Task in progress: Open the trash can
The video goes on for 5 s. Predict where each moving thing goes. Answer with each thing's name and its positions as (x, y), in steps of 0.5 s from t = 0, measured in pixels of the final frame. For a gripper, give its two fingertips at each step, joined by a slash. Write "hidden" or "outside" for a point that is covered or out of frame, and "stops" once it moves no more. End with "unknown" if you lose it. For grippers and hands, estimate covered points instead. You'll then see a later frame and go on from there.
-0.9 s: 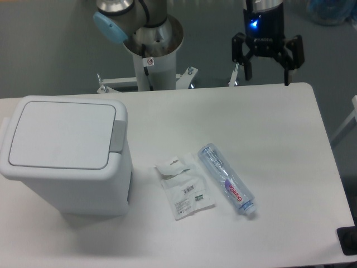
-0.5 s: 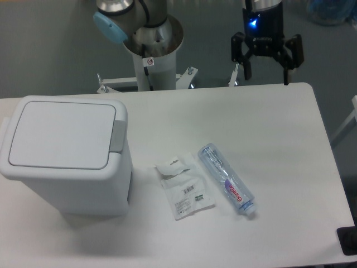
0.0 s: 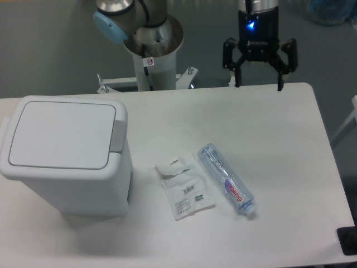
white trash can lid: (62, 135) (62, 135) (62, 135) (62, 135) (62, 135) (62, 135) (62, 135) (62, 135) (57, 131) (14, 112) (11, 111)
gripper: (280, 89)/(241, 86) (260, 99)/(219, 96) (223, 119)/(181, 117) (185, 129)/(143, 124) (166, 141)/(125, 134) (161, 145)/(120, 137) (162, 147)/(122, 139) (163, 148)/(122, 140) (163, 149)/(122, 141) (164, 148)/(123, 140) (208, 139)/(162, 136)

